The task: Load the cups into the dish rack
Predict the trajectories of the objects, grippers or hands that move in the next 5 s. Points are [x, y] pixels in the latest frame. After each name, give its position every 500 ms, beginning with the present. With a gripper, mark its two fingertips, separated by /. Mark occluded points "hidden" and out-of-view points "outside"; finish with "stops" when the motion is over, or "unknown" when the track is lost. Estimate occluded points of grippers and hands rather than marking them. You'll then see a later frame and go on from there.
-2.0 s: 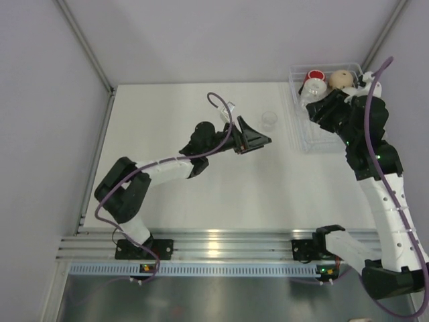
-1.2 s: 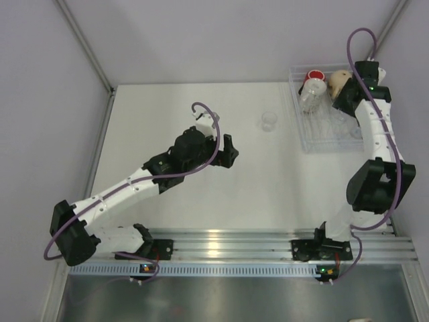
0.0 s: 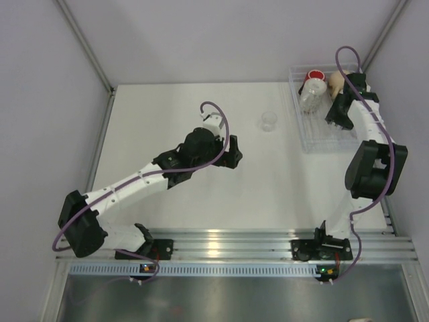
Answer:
small clear glass cup: [336, 123] [339, 129] [339, 132] [339, 132] [339, 132] hidden hidden hidden hidden hidden [339, 132]
small clear glass cup: [269, 121] [269, 121] [269, 121] [269, 121] [269, 121] [269, 121] [269, 121] [269, 121] [270, 123] [267, 123] [259, 117]
robot's left gripper: [220, 150]/[241, 155] [221, 151]/[242, 156] [221, 151]/[243, 157] [222, 151]/[243, 157] [227, 146]/[248, 152] [242, 117]/[263, 123] [242, 112]/[262, 115] [251, 114]/[267, 115] [257, 118]/[266, 118] [259, 126]/[259, 126] [250, 113]/[250, 113]
robot's right gripper: [332, 124]/[342, 129] [334, 130]/[345, 134] [332, 137]/[343, 141] [329, 133]/[345, 139] [330, 128]/[348, 135] [314, 126]/[334, 133] [300, 121]/[317, 127] [301, 124]/[318, 127] [299, 125]/[317, 128] [293, 130]/[310, 133] [275, 144]/[286, 144]

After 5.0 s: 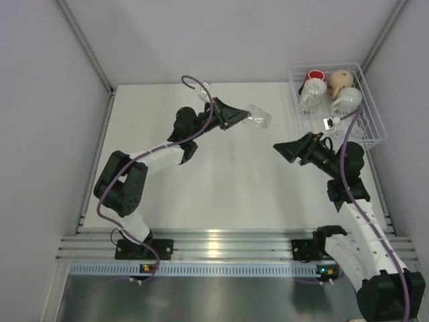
small clear glass cup: [259, 117] [257, 121] [261, 121] [262, 127] [263, 131] [272, 126] [291, 125] [311, 124] [323, 123] [321, 128] [319, 131]
robot's left gripper: [250, 113]/[250, 113] [253, 117]/[253, 117] [258, 118]/[258, 118] [259, 125]/[259, 125] [261, 130]/[256, 122] [248, 133]/[248, 126] [214, 134]/[230, 135] [192, 143]/[211, 147] stops
robot's right gripper: [275, 144]/[285, 143] [270, 140]/[279, 129] [267, 132]/[275, 120] [264, 128]/[269, 122] [265, 131]/[270, 126] [272, 125]/[282, 124] [315, 110]/[327, 114] [323, 115]/[334, 118] [319, 122]/[330, 125] [315, 131]/[325, 133] [313, 132]/[324, 134]

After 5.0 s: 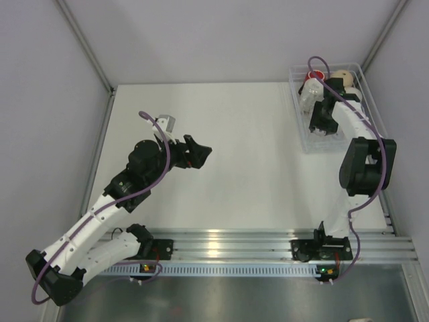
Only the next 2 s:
robot's left gripper: [190, 145]/[210, 148] [190, 145]/[210, 148] [189, 145]/[209, 148] [189, 145]/[209, 148] [184, 131]/[206, 135]
robot's right gripper: [313, 132]/[324, 134] [312, 133]/[323, 135] [312, 132]/[325, 134] [312, 126]/[332, 130] [275, 104]/[299, 107]

